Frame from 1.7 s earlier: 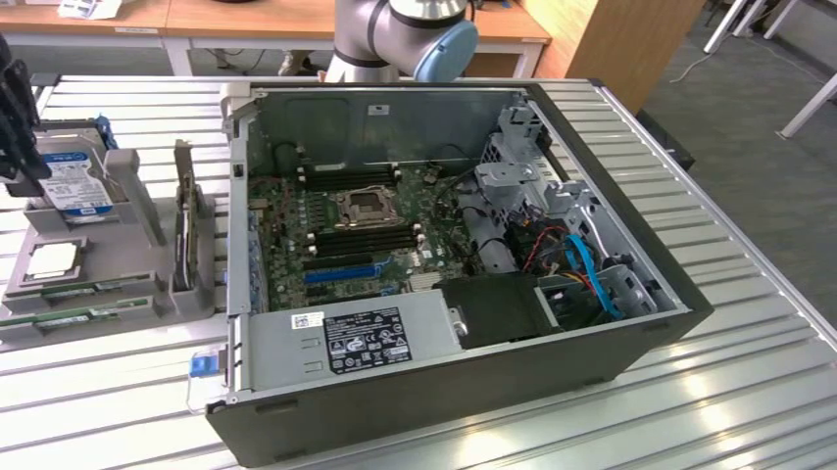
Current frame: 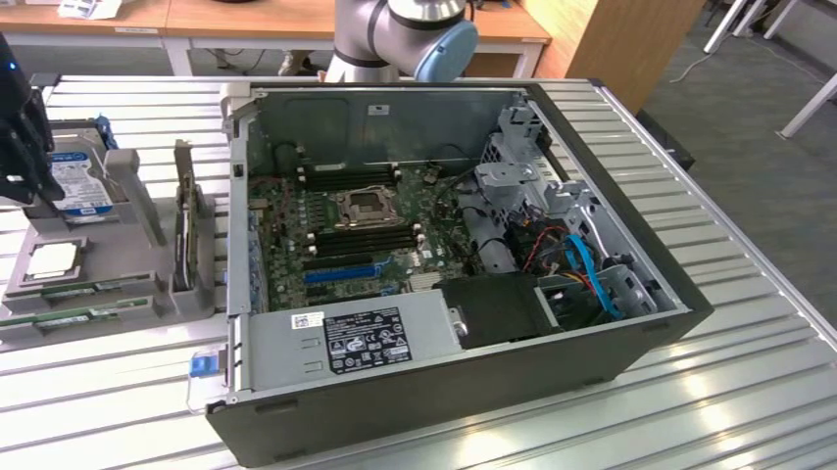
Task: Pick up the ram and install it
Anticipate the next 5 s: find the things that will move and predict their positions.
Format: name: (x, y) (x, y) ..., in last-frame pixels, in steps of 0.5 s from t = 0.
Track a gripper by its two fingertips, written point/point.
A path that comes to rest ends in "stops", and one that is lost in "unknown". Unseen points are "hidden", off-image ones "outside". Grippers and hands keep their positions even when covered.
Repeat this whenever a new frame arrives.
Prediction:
black robot gripper: (61, 198)/(46, 217) (64, 203)/(49, 221) (67, 208)/(52, 226) (69, 212)/(55, 231) (67, 216)/(53, 235) (65, 221)/(50, 241) (61, 231)/(47, 252) (59, 239)/(44, 261) (58, 245)/(41, 268) (57, 252)/(40, 274) (60, 257)/(44, 279)

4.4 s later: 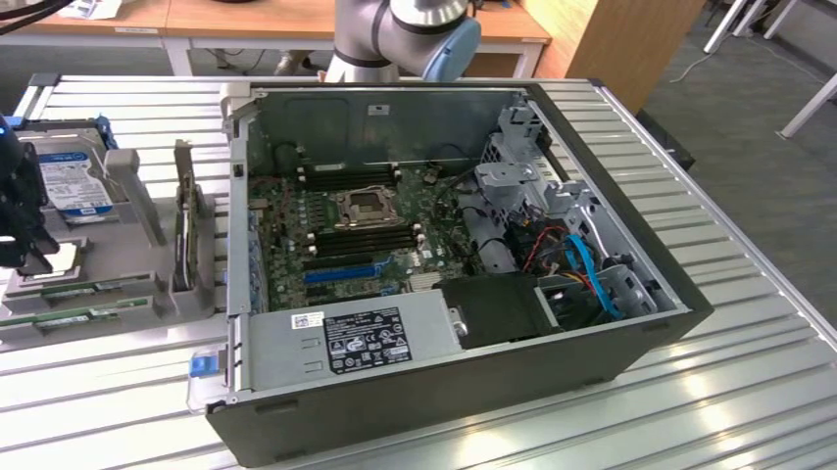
black robot gripper: (56, 251)/(39, 273) (60, 256)/(43, 278) (63, 262)/(47, 284) (66, 266)/(50, 288) (69, 270)/(53, 293) (71, 274)/(56, 297) (74, 277)/(58, 301) (75, 280)/(59, 303) stops

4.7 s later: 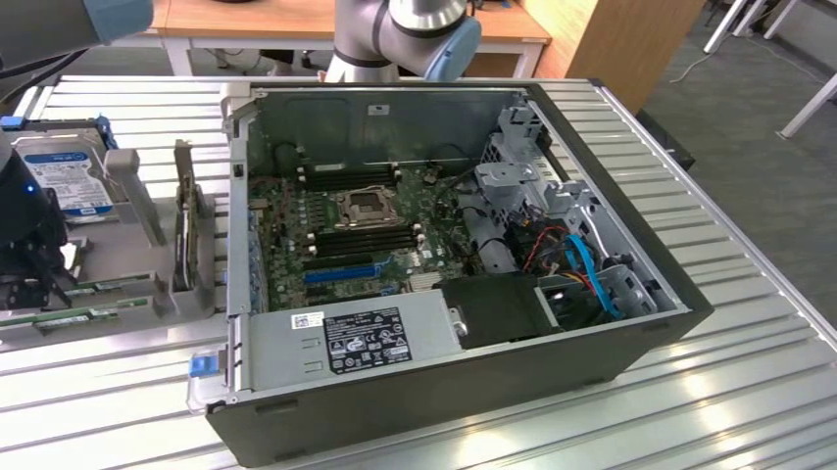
black robot gripper: (75, 285)/(59, 308) (76, 287)/(60, 310) (77, 289)/(61, 312) (79, 291)/(63, 314) (81, 294)/(66, 316) (83, 296)/(68, 319) (86, 297)/(72, 320) (89, 297)/(76, 320) (92, 297)/(80, 320) (95, 297)/(84, 320) (98, 298)/(88, 320)

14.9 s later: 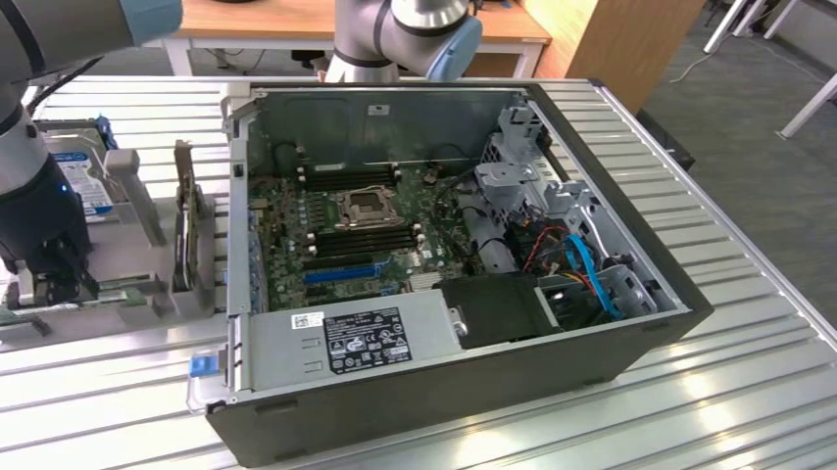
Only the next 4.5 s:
green RAM stick: (63, 307) (56, 297) (50, 287) (43, 277) (35, 263) (27, 248) (18, 238) (13, 229) (8, 219) (3, 208)
black robot gripper: (86, 292)/(84, 300) (80, 283)/(77, 291) (73, 273)/(70, 281) (67, 264)/(63, 272) (58, 251)/(54, 259) (50, 238)/(46, 245) (42, 226)/(38, 234) (36, 217)/(32, 225) (29, 207)/(25, 215) (21, 195)/(17, 202)

